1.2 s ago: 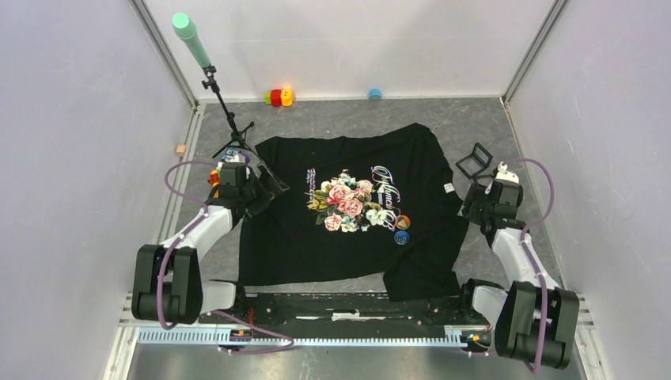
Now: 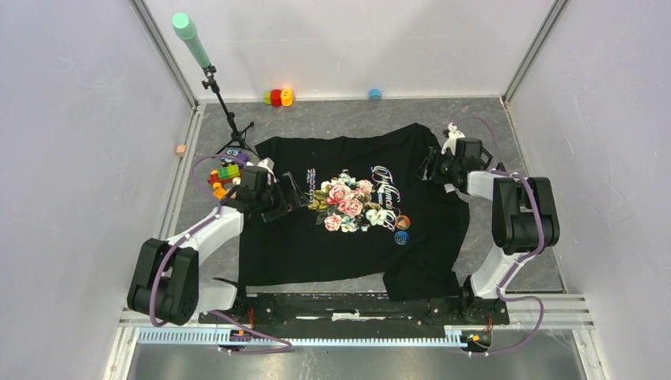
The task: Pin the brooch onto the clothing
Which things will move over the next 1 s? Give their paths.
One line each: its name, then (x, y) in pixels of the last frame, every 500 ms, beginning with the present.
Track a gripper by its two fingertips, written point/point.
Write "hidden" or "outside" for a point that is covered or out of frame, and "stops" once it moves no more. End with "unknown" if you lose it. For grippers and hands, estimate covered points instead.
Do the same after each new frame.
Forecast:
robot's left gripper: (285, 212)/(308, 201) (278, 209)/(301, 199) (249, 167)/(278, 158)
robot's right gripper: (418, 172)/(432, 174) (427, 173)/(443, 175) (442, 149)/(470, 150)

